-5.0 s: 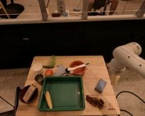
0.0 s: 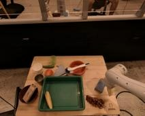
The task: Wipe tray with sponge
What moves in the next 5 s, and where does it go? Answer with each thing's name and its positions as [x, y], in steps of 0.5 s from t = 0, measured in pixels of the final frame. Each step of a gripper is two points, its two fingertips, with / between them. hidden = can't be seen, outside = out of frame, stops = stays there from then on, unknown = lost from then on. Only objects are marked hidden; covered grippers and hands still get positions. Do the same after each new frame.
robot's right gripper: [110, 95]/[102, 81] [110, 95]/[102, 80] [110, 95]/[102, 81] [109, 95]/[101, 81] [109, 94]/[101, 80] [108, 93]/[99, 80] [105, 90]/[99, 82] [102, 87]/[102, 86] [102, 87]/[101, 87] [102, 87]/[102, 86] [103, 85]/[102, 84]

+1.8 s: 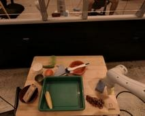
blue sponge: [101, 86] [100, 86] [100, 86] [100, 86] [100, 86] [100, 86] [100, 85] [97, 87] [92, 89] [87, 91] [82, 93]
robot's right gripper: [109, 94]/[101, 80] [108, 93]/[100, 80] [106, 92]/[98, 81] [103, 89]/[101, 85] [102, 87]/[102, 87] [102, 87]/[101, 86] [103, 86]/[103, 85] [101, 85]/[101, 84] [97, 86]/[97, 86] [91, 88]/[90, 88] [84, 90]/[83, 89]

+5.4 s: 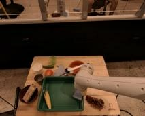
blue sponge: [78, 94] [78, 95] [77, 96] [76, 96] [74, 95] [73, 94] [71, 94] [70, 95] [68, 96] [67, 96] [66, 97]
robot's right gripper: [79, 91]/[78, 91] [77, 92]/[76, 92] [76, 93]/[75, 92] [75, 93]/[74, 92] [77, 91]/[76, 91] [72, 90]/[71, 90] [69, 91]/[68, 90] [66, 93]/[65, 92] [66, 94]/[65, 94] [65, 94]/[64, 94] [64, 94]/[63, 94]

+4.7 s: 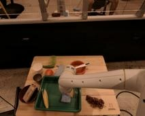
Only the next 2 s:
blue sponge: [66, 97] [65, 97] [65, 97] [64, 95] [63, 93]
robot's right gripper: [65, 94]/[64, 94] [64, 94]/[63, 94] [63, 95]/[62, 94] [65, 93]/[64, 93] [64, 90]/[63, 89]

